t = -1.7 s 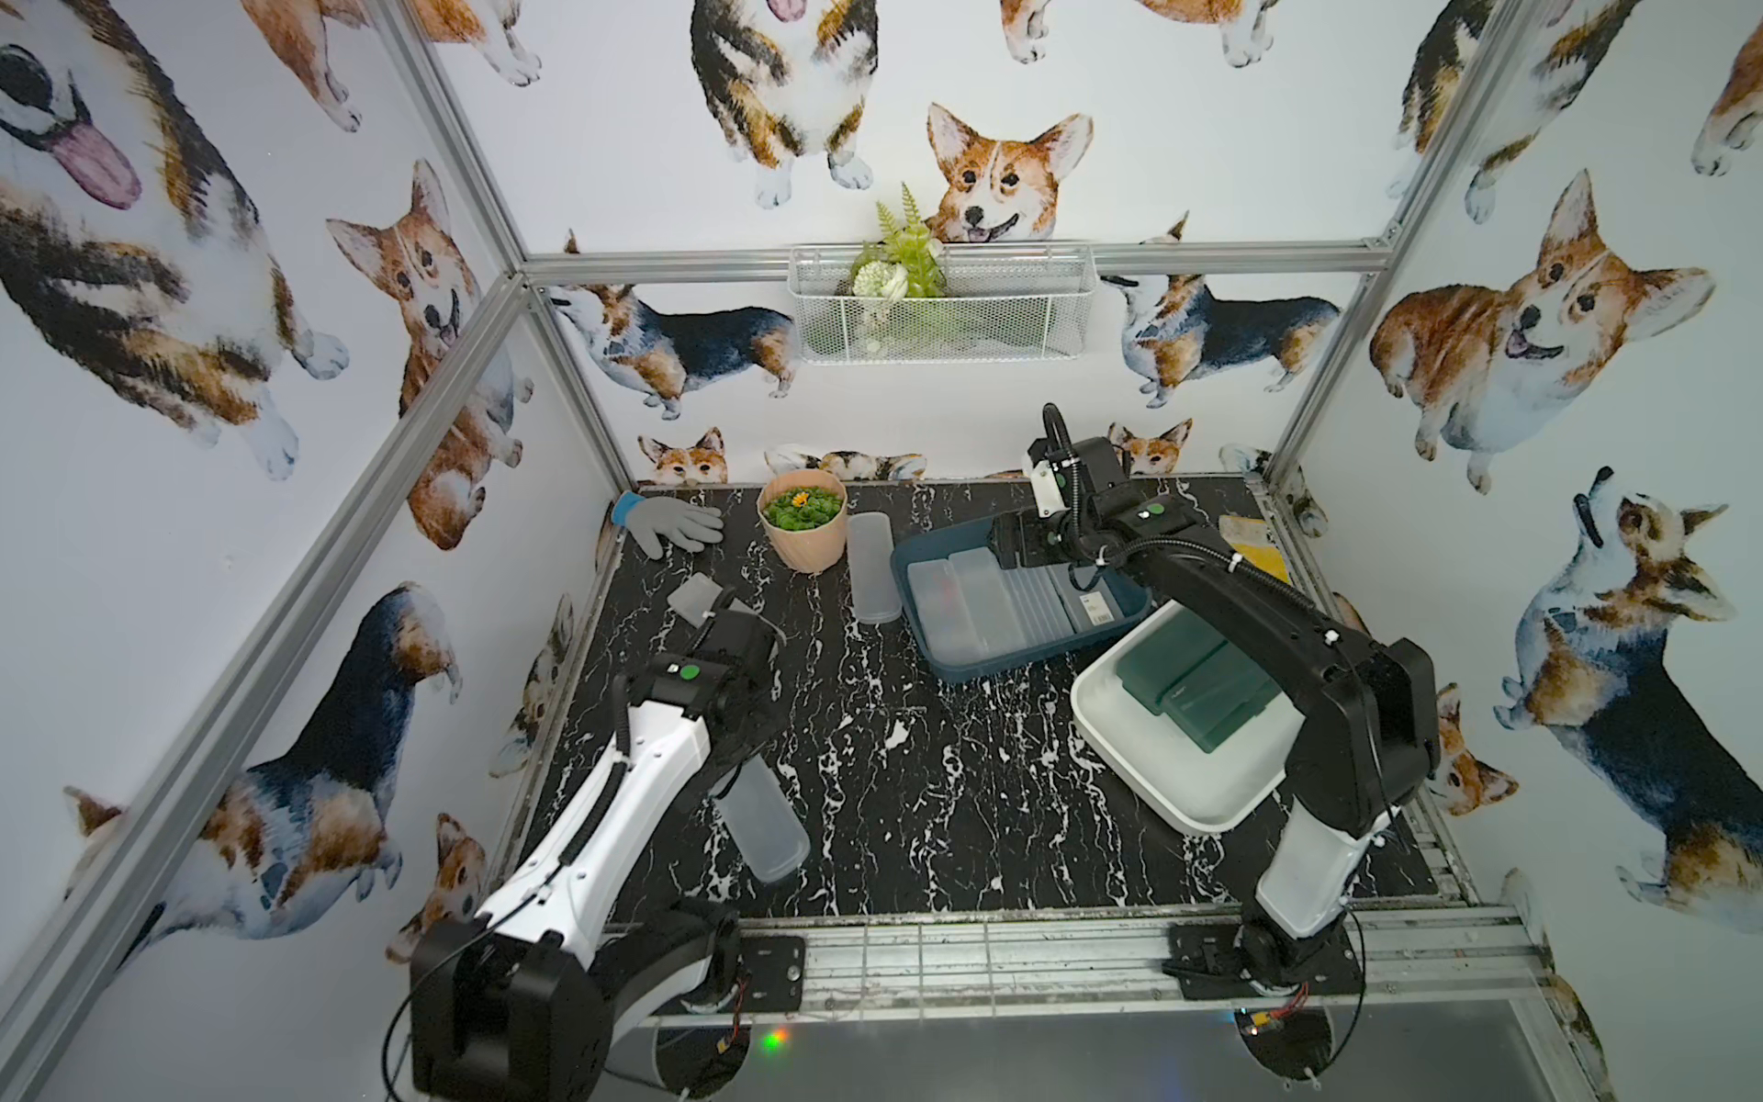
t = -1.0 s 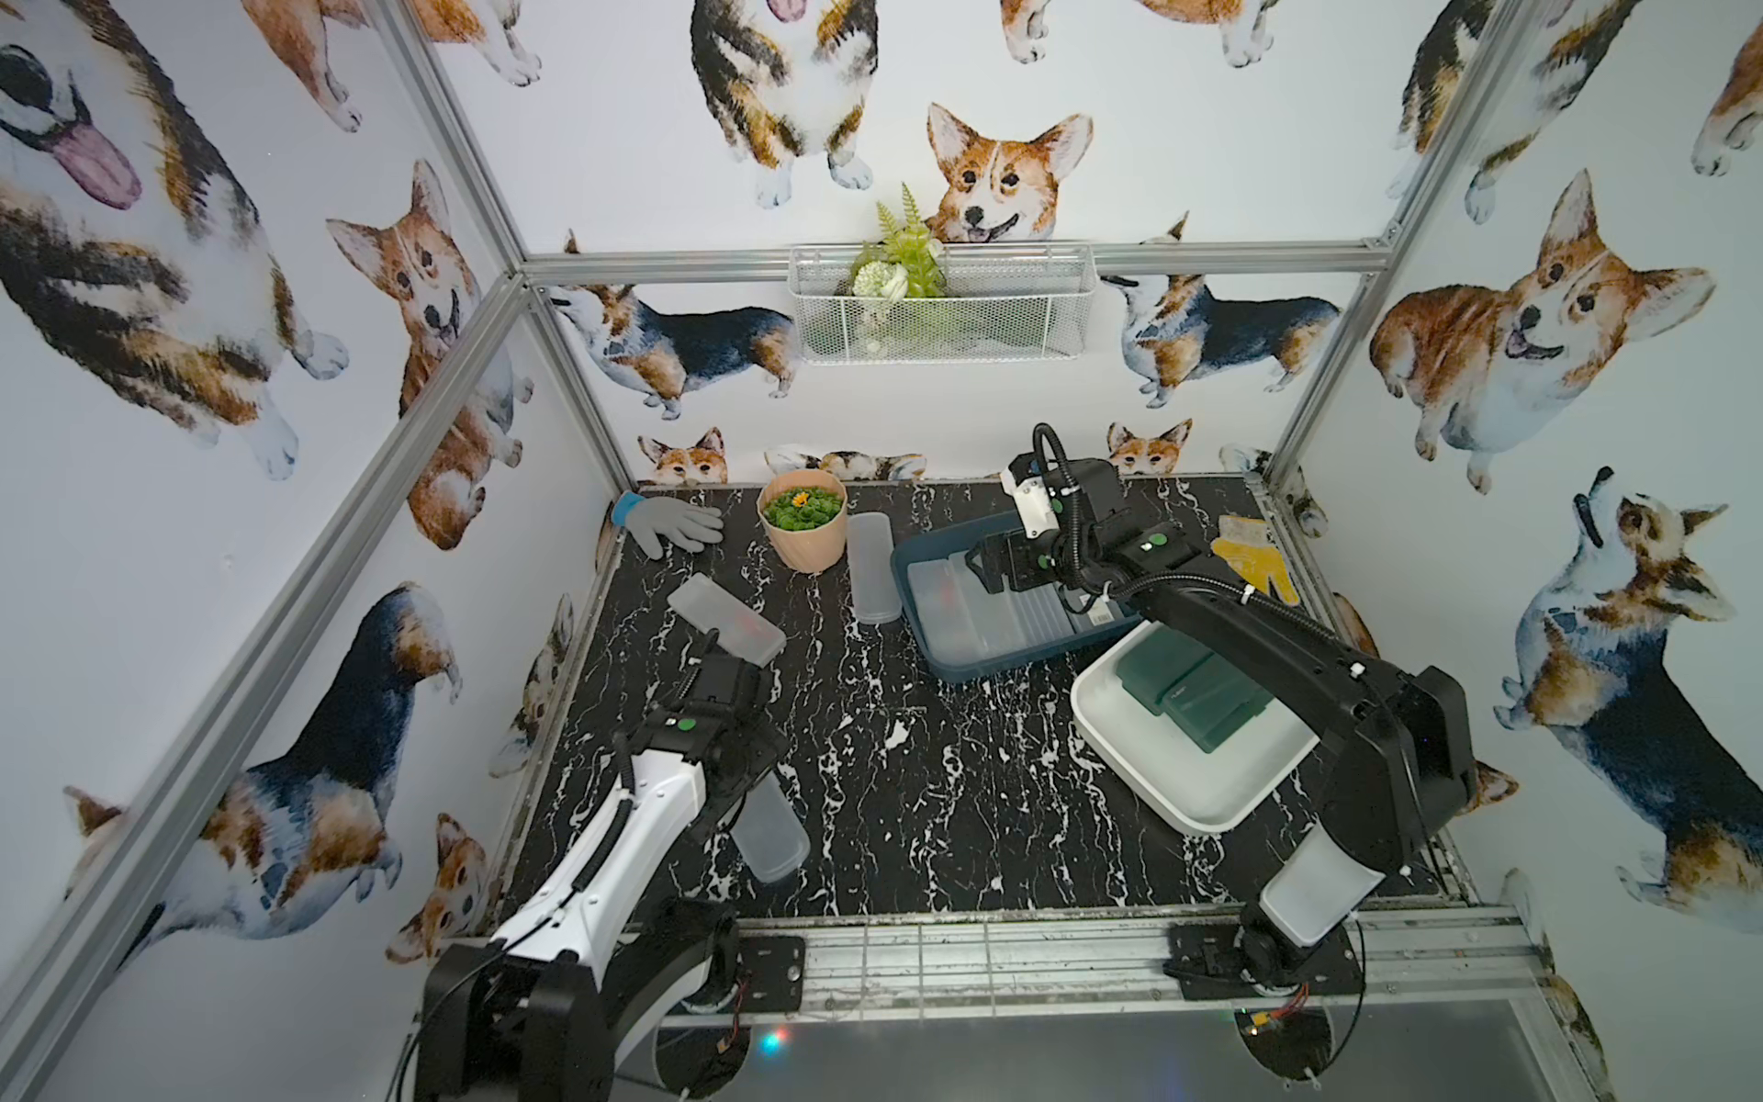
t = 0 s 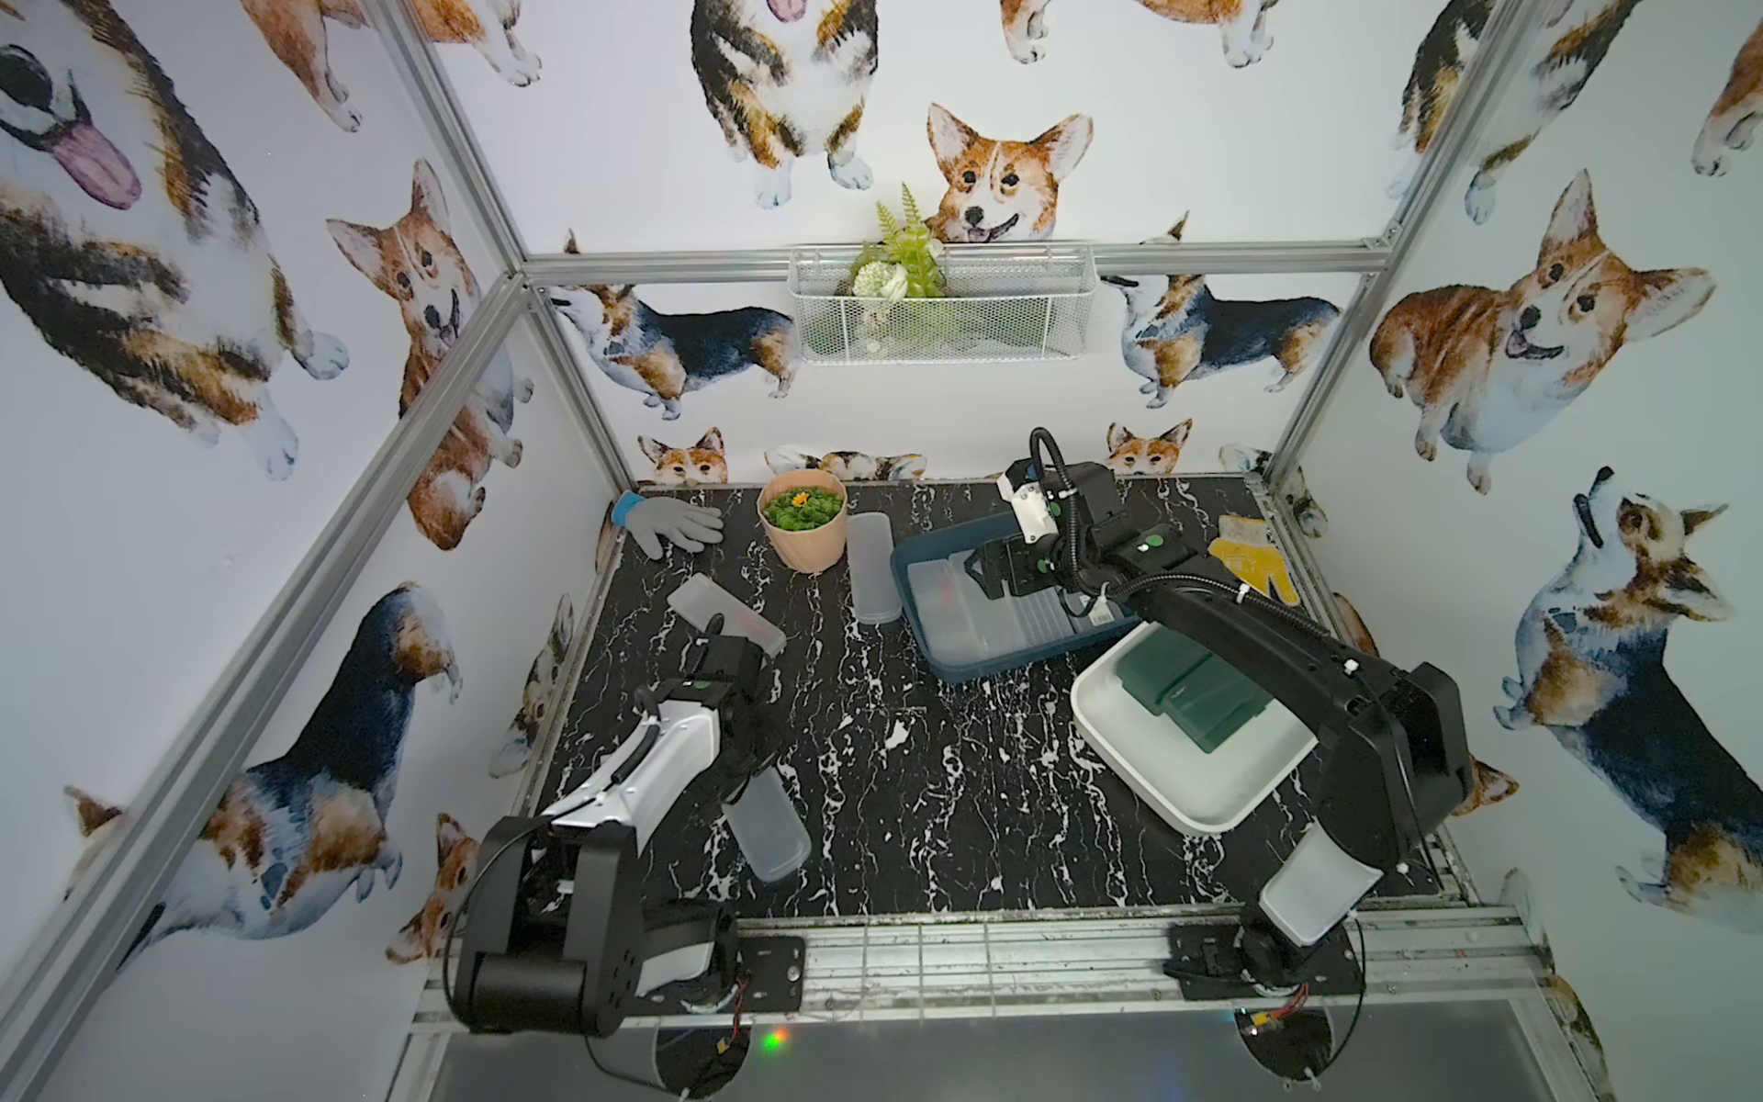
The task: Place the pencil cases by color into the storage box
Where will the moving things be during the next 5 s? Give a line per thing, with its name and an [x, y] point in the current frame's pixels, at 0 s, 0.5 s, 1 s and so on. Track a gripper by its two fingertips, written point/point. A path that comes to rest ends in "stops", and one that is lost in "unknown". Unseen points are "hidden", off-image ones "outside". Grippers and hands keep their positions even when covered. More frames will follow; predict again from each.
translucent pencil case: [760, 815] [770, 812] [779, 802] [809, 770] [856, 747] [882, 736] stops
robot's left gripper: [720, 800]/[775, 747] [732, 791]/[781, 743] [738, 789]/[781, 753] [757, 762]/[796, 723] [829, 726]/[871, 696] [847, 719]/[898, 689] [825, 661]/[886, 631] [734, 672]/[792, 628] [710, 722]/[770, 674] [713, 744]/[775, 698] [714, 742]/[779, 701]
robot's right gripper: [967, 566]/[1020, 550] [974, 572]/[1027, 556] [980, 583]/[1033, 566] [982, 586]/[1036, 570] [990, 597]/[1044, 582] [995, 610]/[1050, 596] [984, 606]/[1039, 589] [912, 646]/[963, 617] [893, 674]/[944, 642] [867, 725]/[918, 689] [868, 731]/[926, 706]

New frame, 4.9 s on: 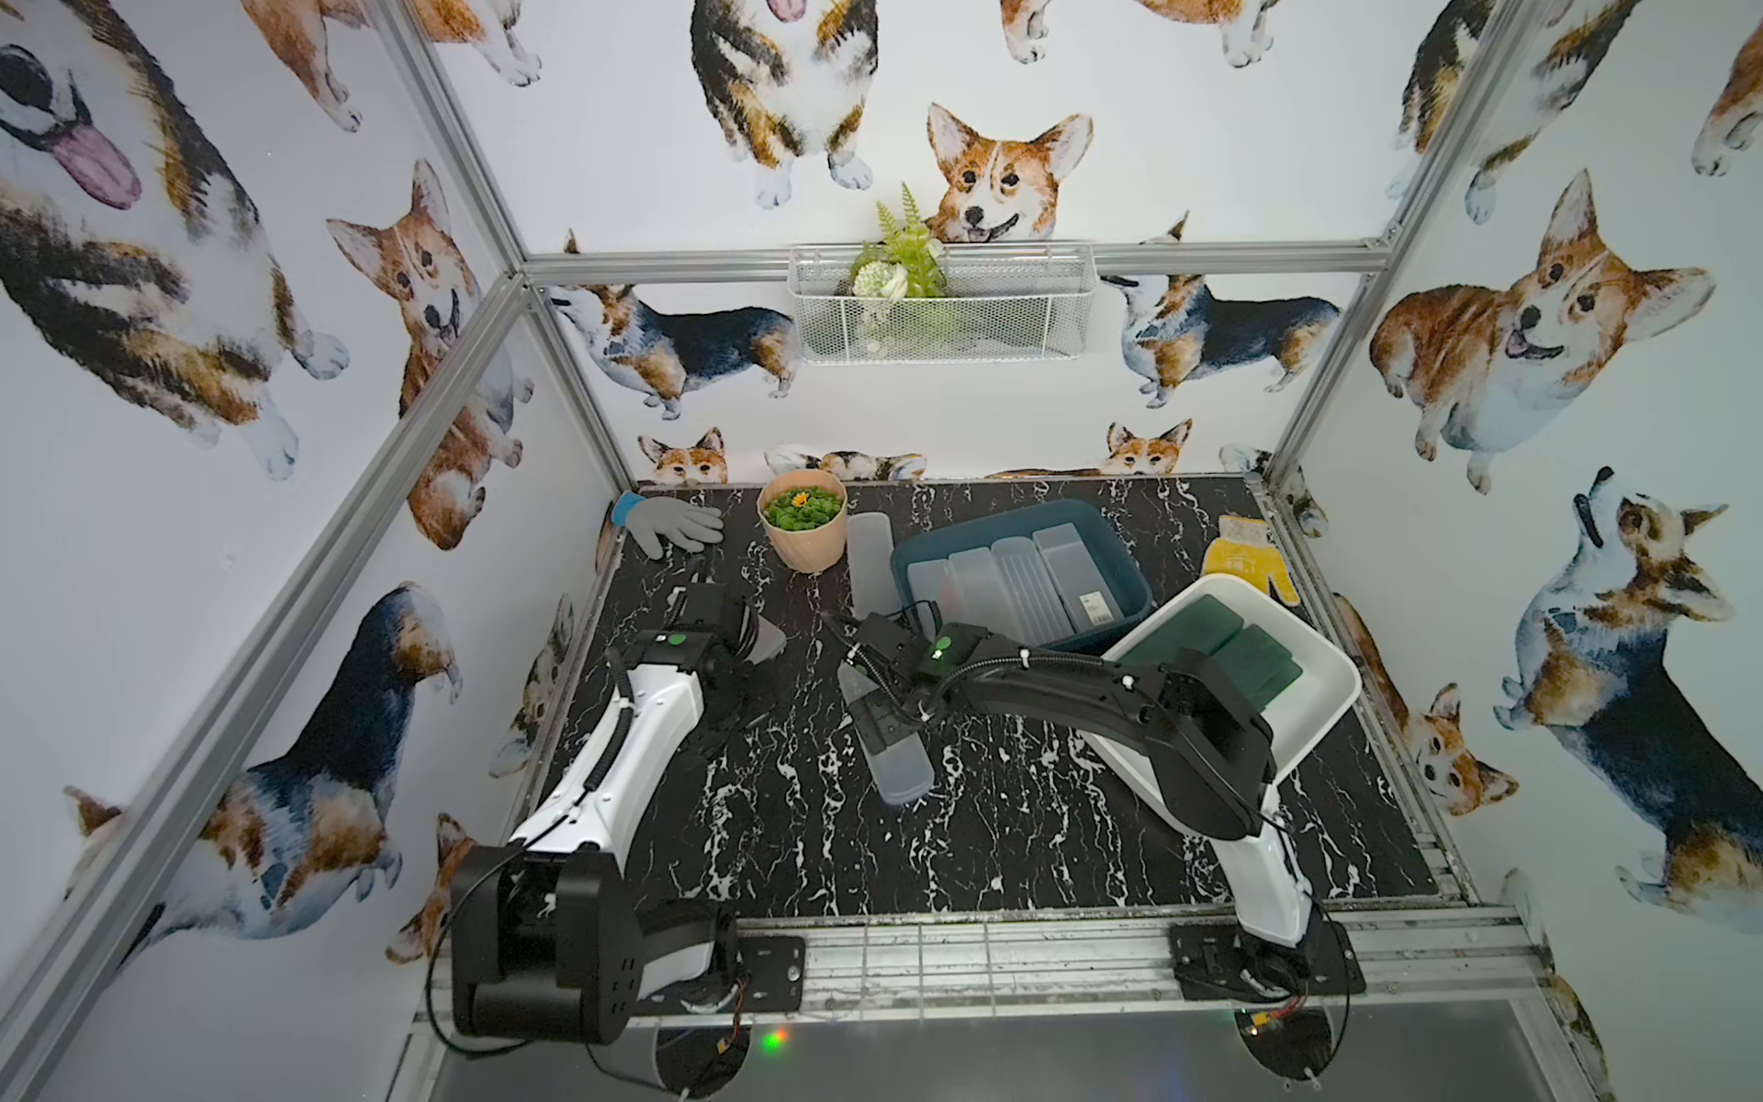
translucent pencil case: [884, 727] [884, 727] [885, 727] [888, 727] [890, 723] [890, 722] [892, 710] [915, 641] [988, 557] [1051, 547] [1070, 552]
robot's left gripper: [713, 745]/[778, 704] [739, 720]/[803, 688] [775, 721]/[834, 694] [776, 722]/[836, 695] [769, 719]/[830, 692] [750, 712]/[813, 682] [718, 712]/[778, 672] [706, 687]/[761, 641] [718, 643]/[766, 593] [723, 605]/[766, 553] [744, 589]/[787, 541]
robot's right gripper: [869, 729]/[925, 701] [865, 731]/[925, 712] [864, 739]/[923, 722] [863, 740]/[921, 723] [866, 735]/[913, 720] [862, 735]/[909, 718] [865, 734]/[911, 710] [882, 655]/[926, 636] [966, 559]/[1011, 555] [1029, 546]/[1073, 550] [1048, 551]/[1090, 552]

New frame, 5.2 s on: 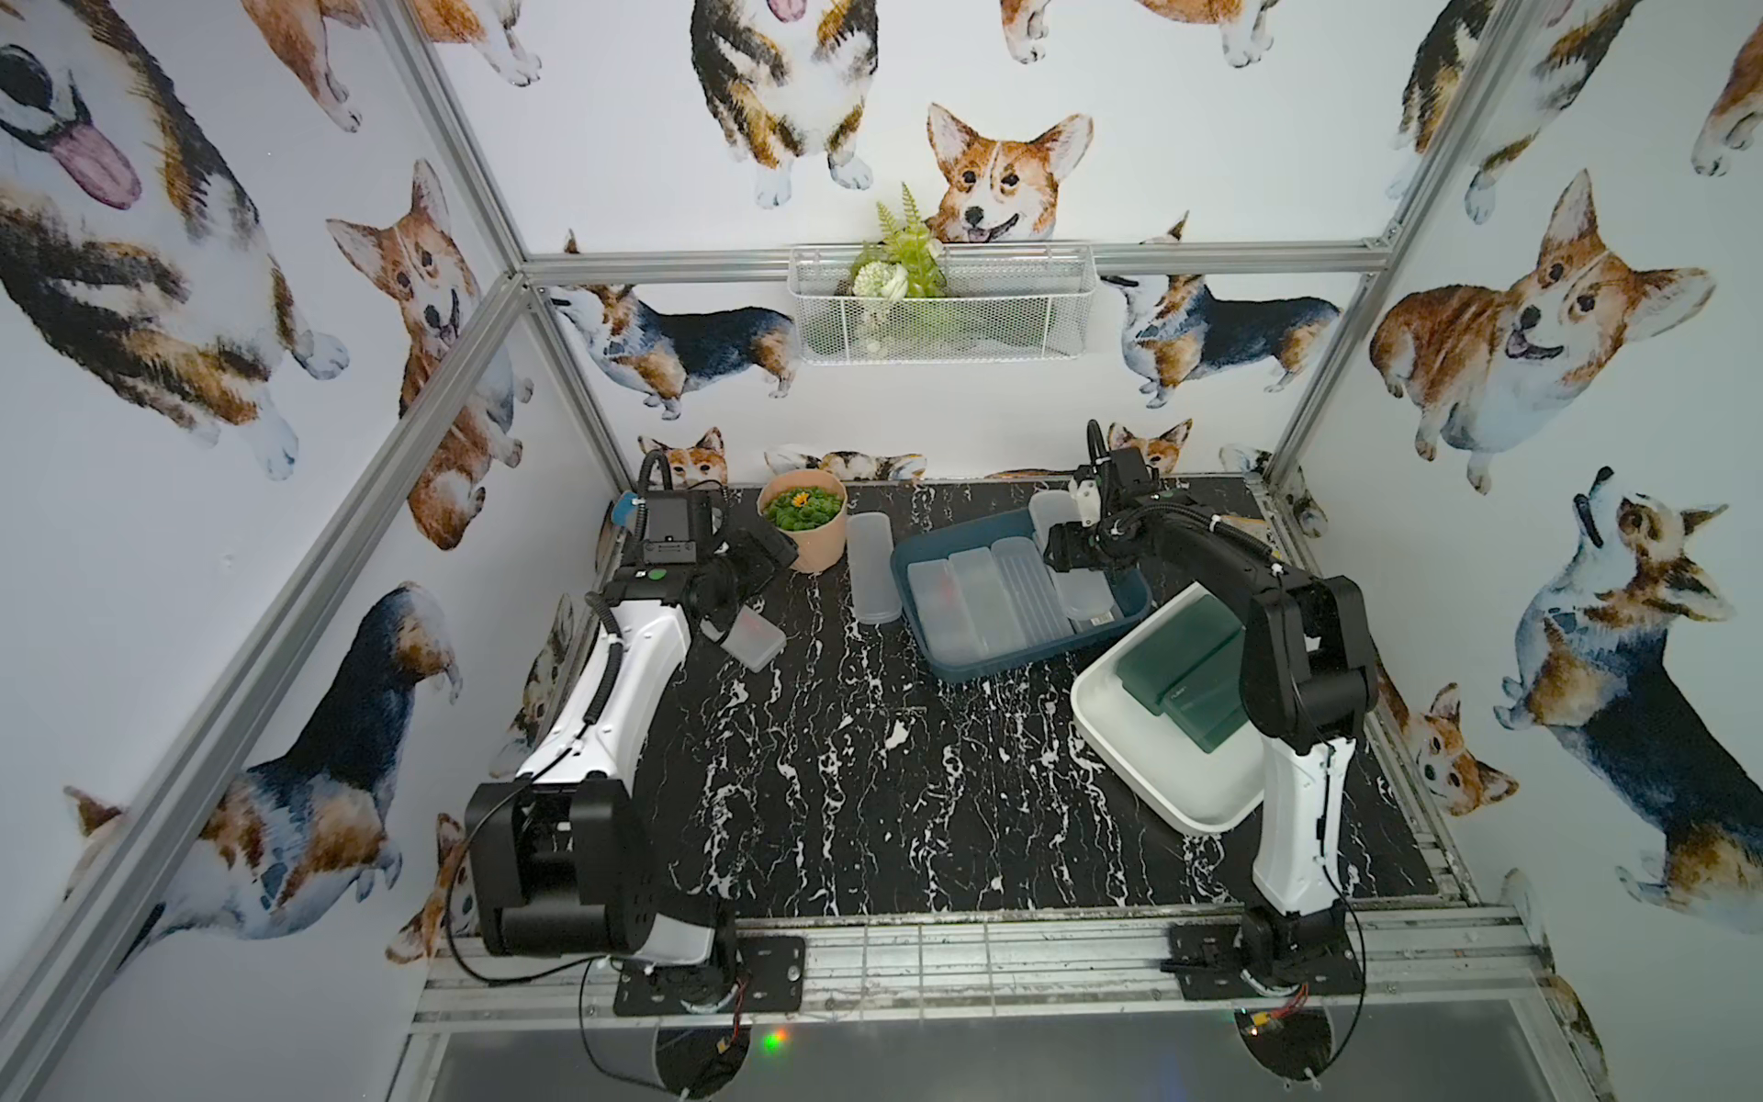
robot's left gripper: [749, 591]/[794, 545] [742, 599]/[793, 556] [725, 620]/[781, 579] [712, 624]/[771, 588] [709, 629]/[768, 595] [719, 647]/[772, 610] [715, 647]/[765, 608] [715, 646]/[762, 605] [719, 654]/[762, 614] [727, 654]/[756, 623] [719, 648]/[748, 616]

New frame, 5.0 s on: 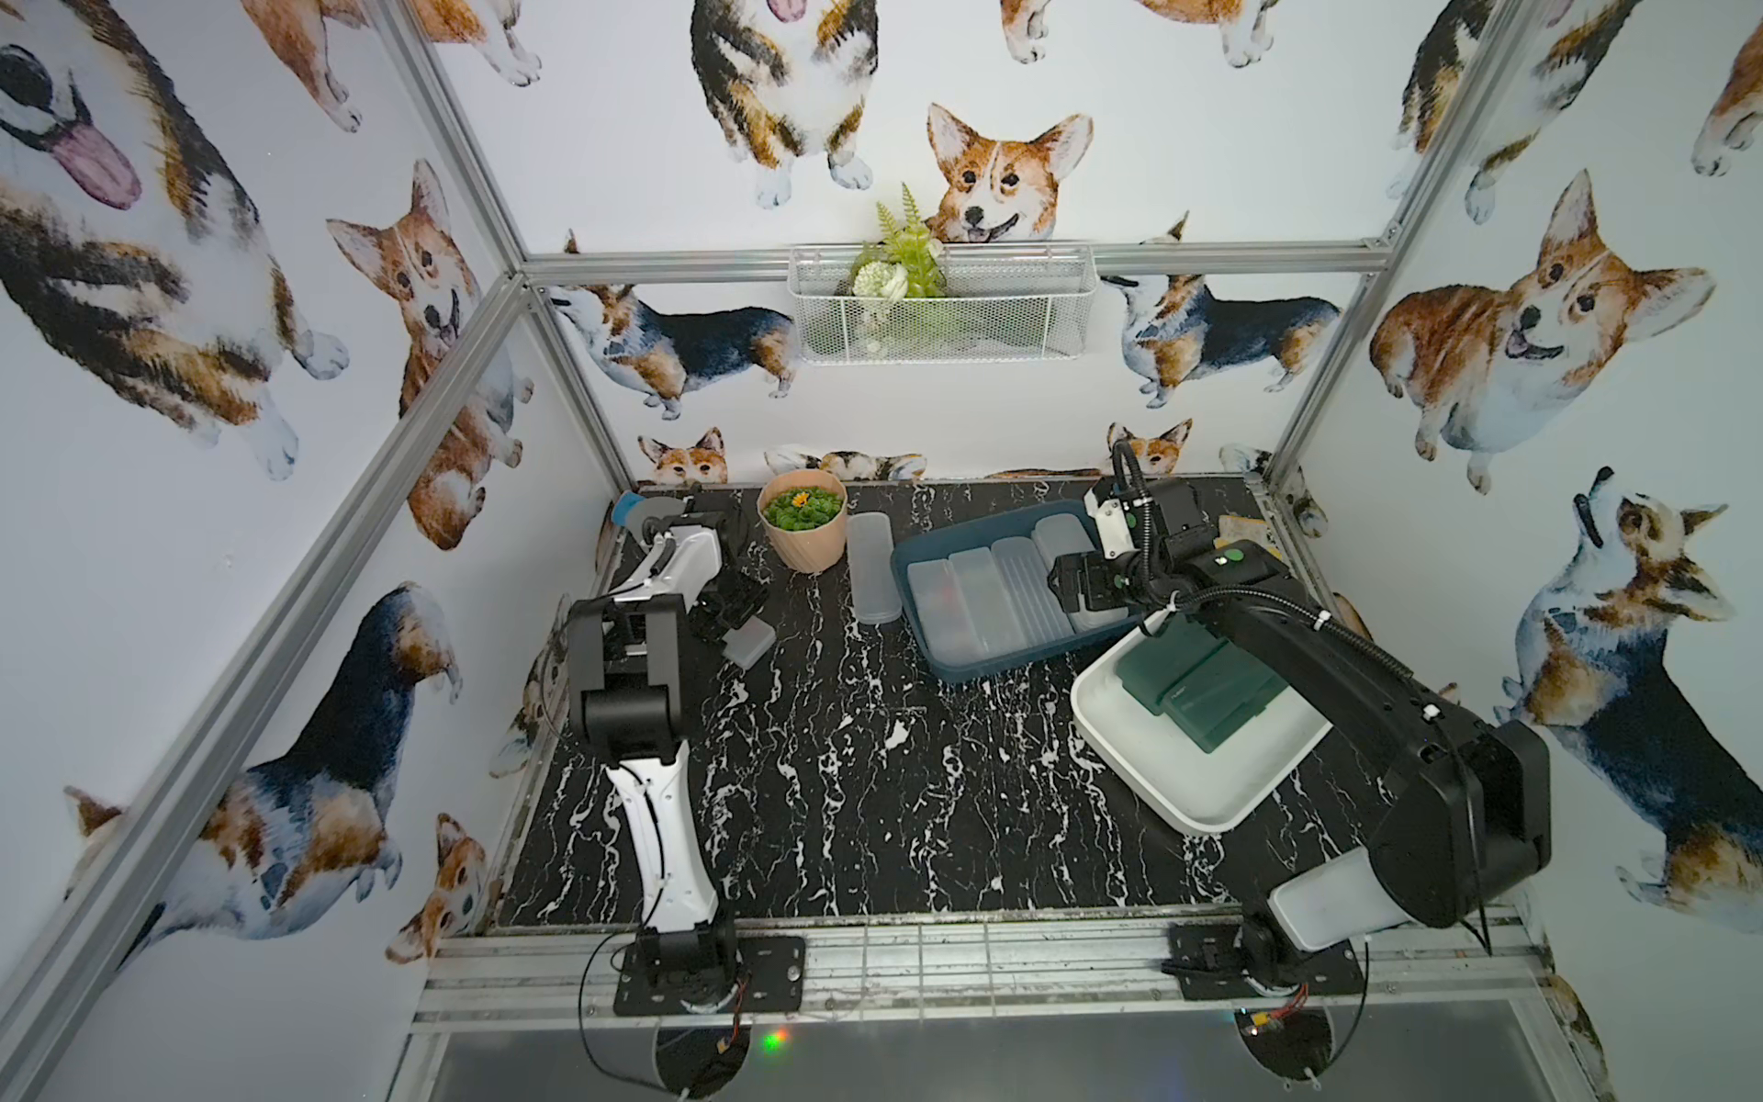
translucent pencil case: [719, 612] [759, 570] [833, 552] [958, 561] [998, 572] [1021, 578] [1026, 582] stops
robot's left gripper: [720, 649]/[748, 617] [717, 600]/[751, 571] [823, 575]/[864, 554] [951, 587]/[991, 569] [989, 601]/[1028, 583] [1011, 604]/[1048, 586] [1015, 605]/[1053, 588] [1018, 607]/[1057, 591] [1020, 599]/[1067, 577] [990, 535]/[1045, 514] [864, 550]/[922, 536]
robot's right gripper: [1049, 581]/[1109, 573] [1048, 579]/[1108, 571] [1058, 553]/[1120, 546] [1080, 539]/[1145, 534] [1089, 538]/[1154, 534] [1087, 545]/[1152, 541] [1080, 551]/[1143, 547] [1073, 553]/[1132, 549] [1073, 551]/[1132, 546] [1078, 512]/[1139, 507] [1066, 504]/[1126, 499]

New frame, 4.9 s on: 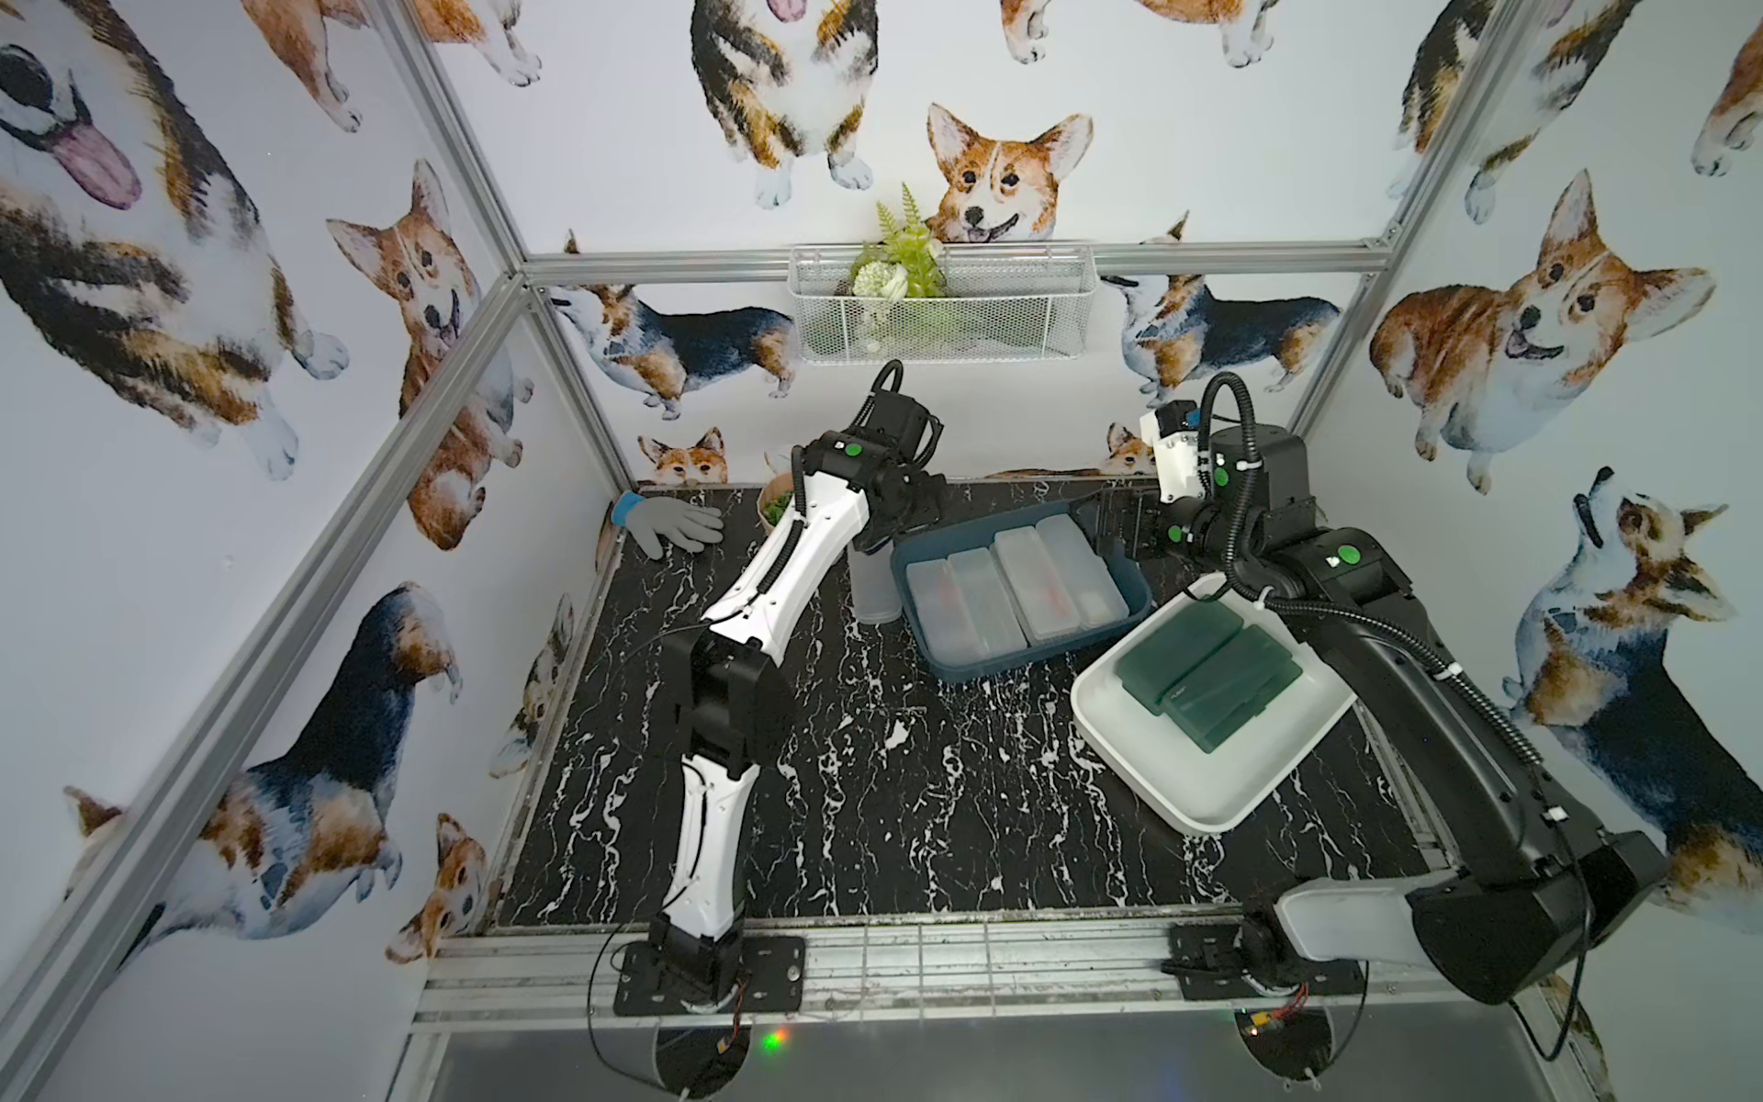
translucent pencil case: [1080, 570] [1089, 568] [1097, 566] [1119, 556] [1123, 554] [1124, 554] hidden hidden [1124, 554] stops
translucent pencil case: [1036, 584] [1044, 582] [1053, 580] [1077, 573] [1082, 571] [1083, 570] [1083, 570] hidden [1083, 570] stops
blue storage box: [1022, 587] [1031, 587] [1039, 587] [1064, 581] stops
robot's left gripper: [884, 535]/[942, 518] [849, 570]/[906, 561] [894, 576]/[944, 563] [947, 576]/[996, 564] [924, 545]/[978, 537] [843, 565]/[900, 560] [830, 588]/[885, 581] [831, 576]/[886, 563] [746, 587]/[809, 561] [743, 608]/[809, 578] [734, 610]/[804, 581]
robot's right gripper: [1070, 507]/[1130, 501] [1068, 513]/[1129, 507] [1075, 543]/[1139, 535] [1081, 552]/[1146, 544] [1081, 562]/[1146, 554] [1048, 574]/[1111, 560] [1009, 587]/[1072, 566] [988, 604]/[1050, 583] [887, 583]/[947, 571] [858, 611]/[914, 598] [857, 619]/[912, 604]

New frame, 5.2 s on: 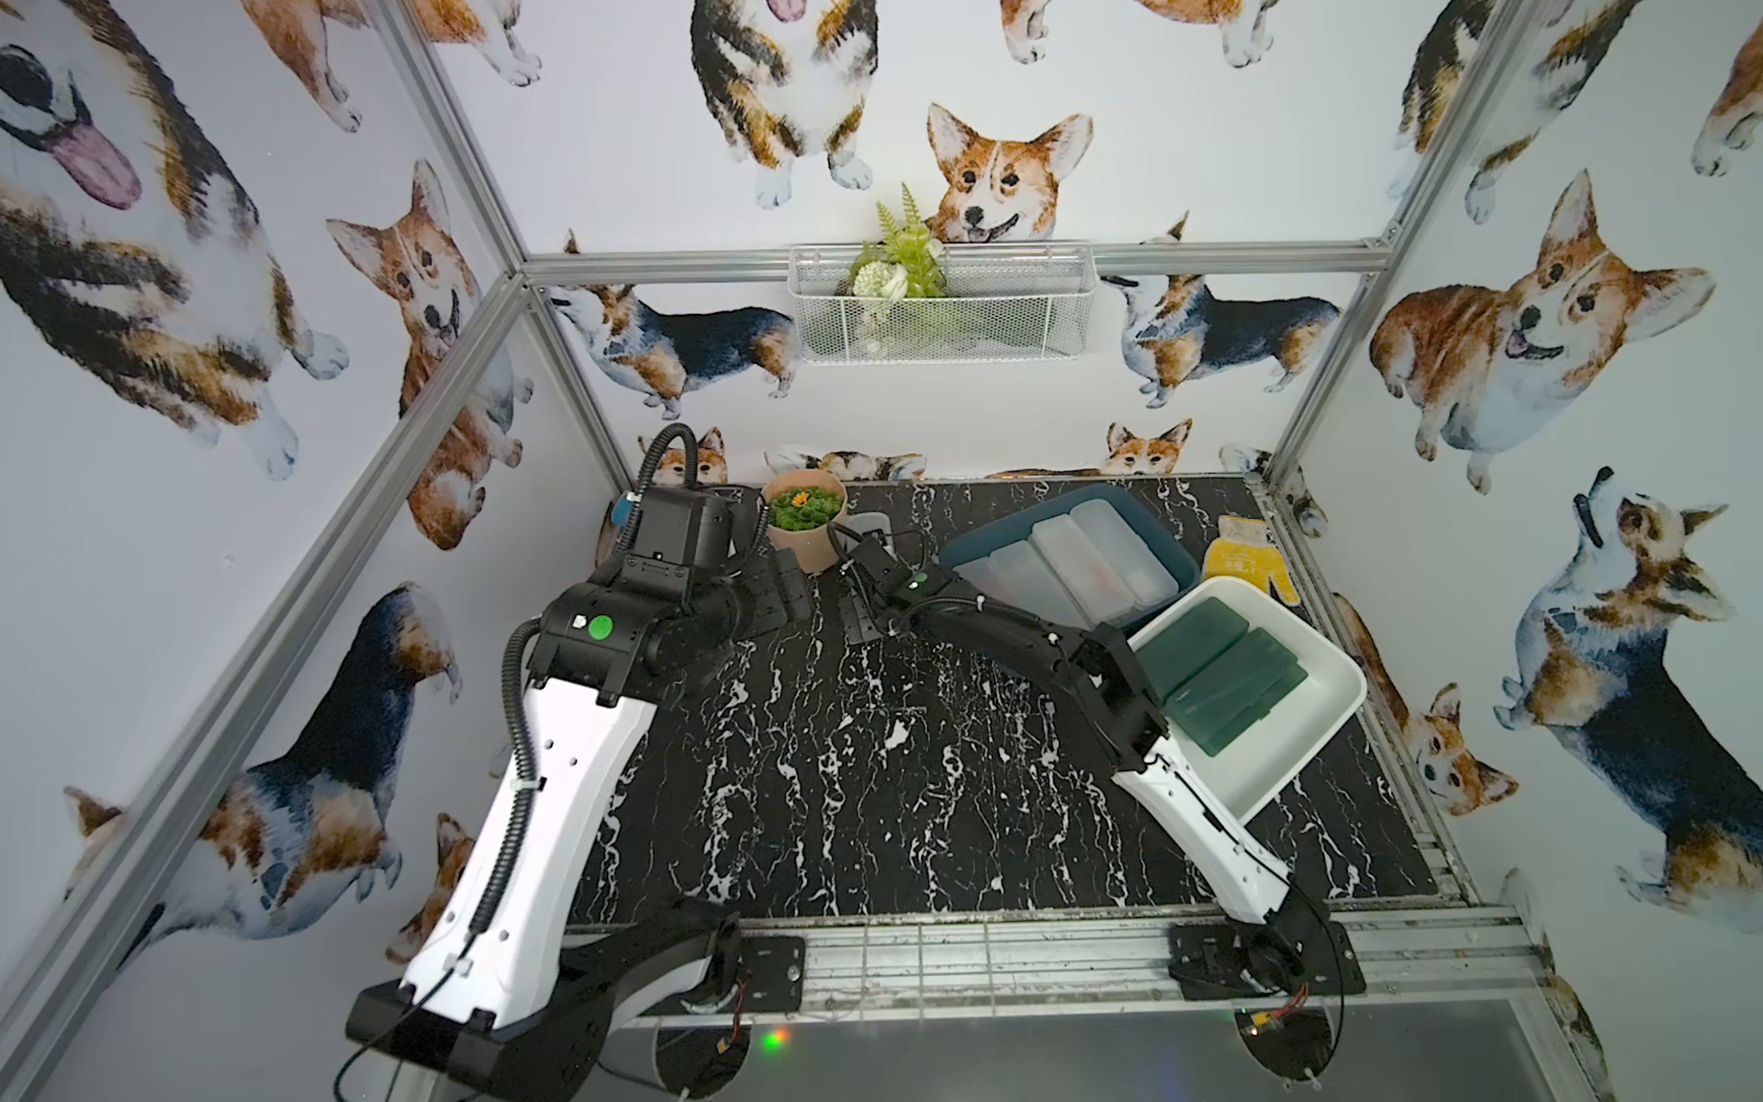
translucent pencil case: [873, 568] [873, 568] [873, 568] [876, 570] [879, 579] [890, 609] [884, 631] [909, 639] [986, 587] [1050, 579] [1050, 587]
robot's left gripper: [734, 609]/[806, 583] [746, 610]/[820, 590] [752, 605]/[826, 587] [752, 605]/[826, 586] [752, 597]/[826, 579] [749, 606]/[822, 586] [756, 619]/[828, 599] [778, 588]/[847, 567] [806, 582]/[871, 566] [835, 576]/[899, 573] [844, 615]/[907, 622]
robot's right gripper: [856, 618]/[911, 603] [851, 611]/[905, 599] [850, 602]/[904, 593] [859, 592]/[903, 588] [864, 606]/[905, 601] [874, 638]/[917, 630] [877, 656]/[919, 642] [911, 663]/[949, 647] [977, 614]/[1016, 605] [1042, 602]/[1083, 598] [1039, 607]/[1080, 600]

